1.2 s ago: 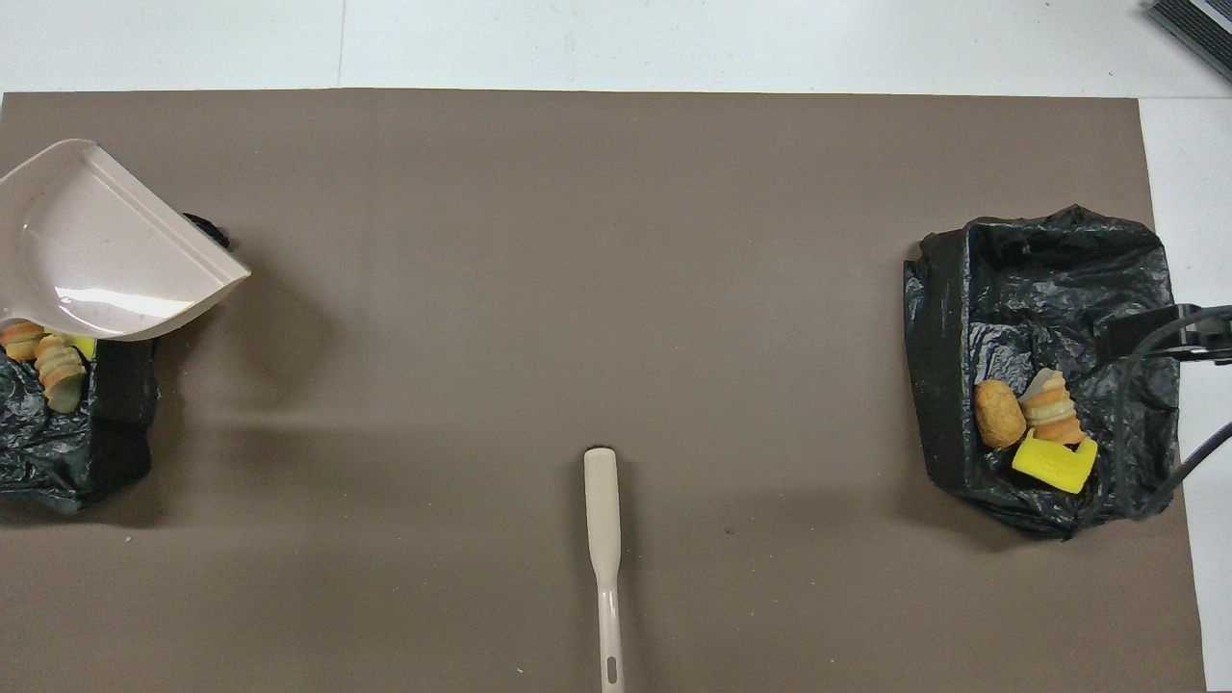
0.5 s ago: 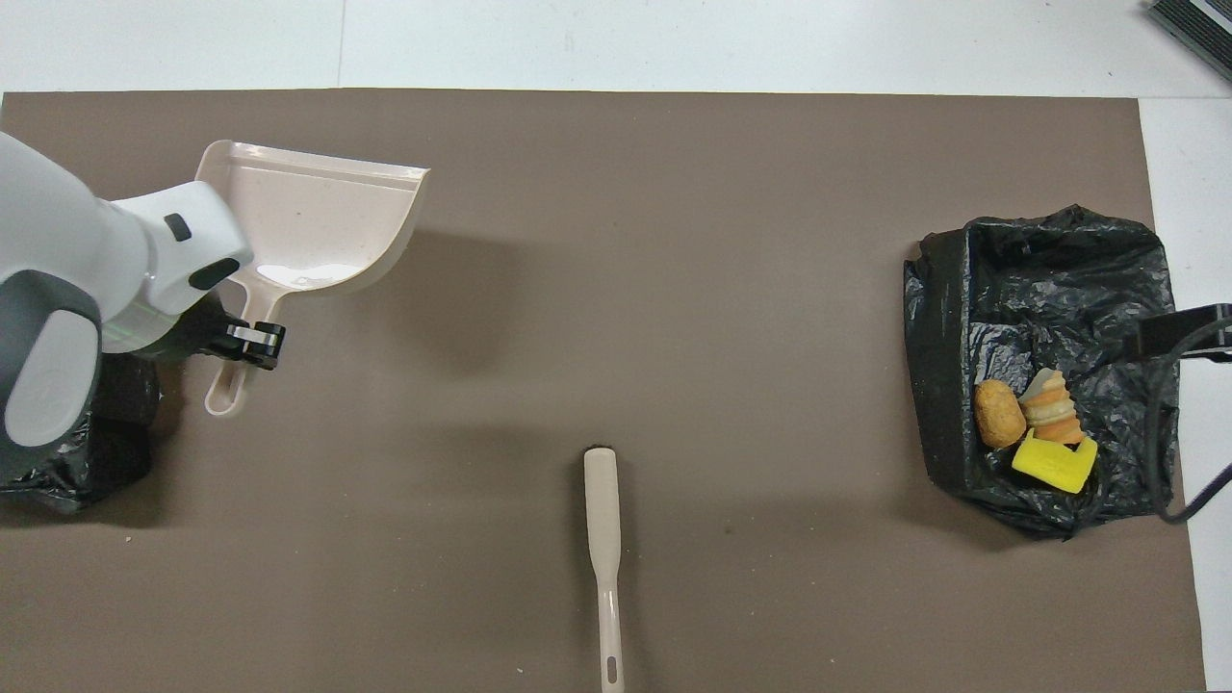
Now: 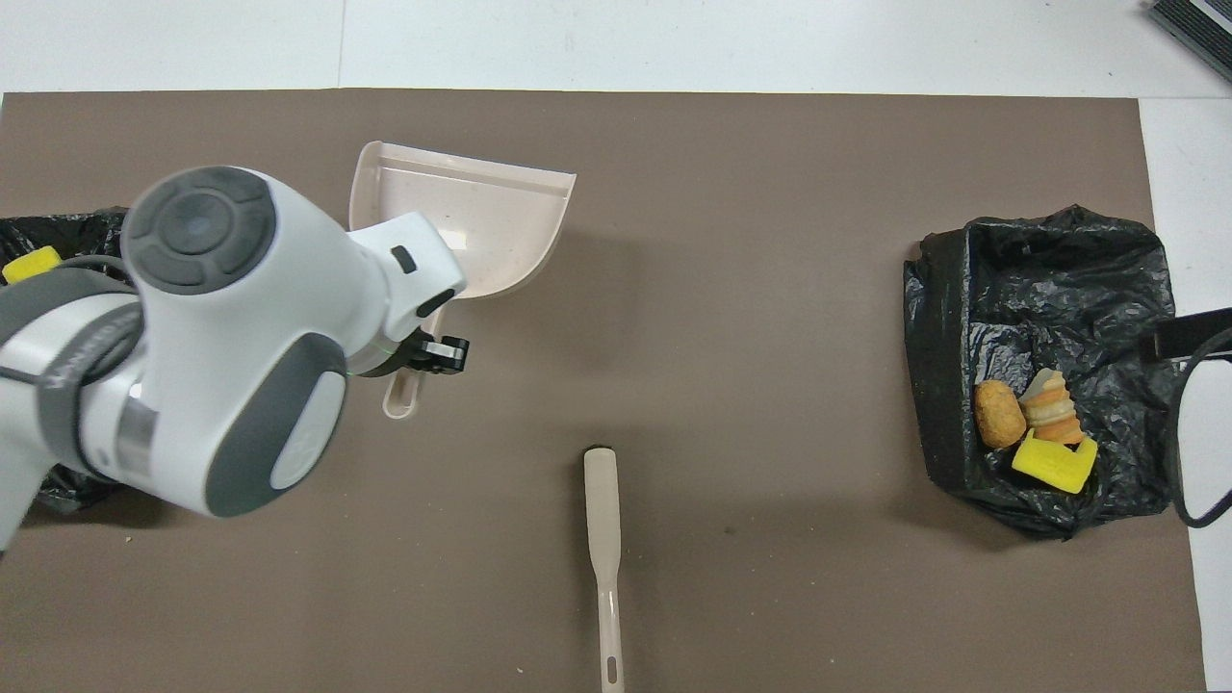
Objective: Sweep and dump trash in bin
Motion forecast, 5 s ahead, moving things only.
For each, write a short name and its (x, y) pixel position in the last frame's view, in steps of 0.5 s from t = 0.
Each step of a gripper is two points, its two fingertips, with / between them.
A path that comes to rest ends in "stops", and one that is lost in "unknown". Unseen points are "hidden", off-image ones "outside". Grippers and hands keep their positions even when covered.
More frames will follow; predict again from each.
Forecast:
beige dustpan: (456, 231) (566, 260) (576, 265) (576, 271) stops
robot's left gripper: (437, 360)/(408, 355) (562, 367)/(537, 365) (579, 371)/(554, 369) (578, 373)/(554, 372) (595, 374)/(543, 375) (539, 324)/(462, 336) (370, 260)/(287, 278) (219, 263)/(132, 276) (161, 267)/(64, 264) (131, 311)/(27, 307) (128, 345)/(24, 339)

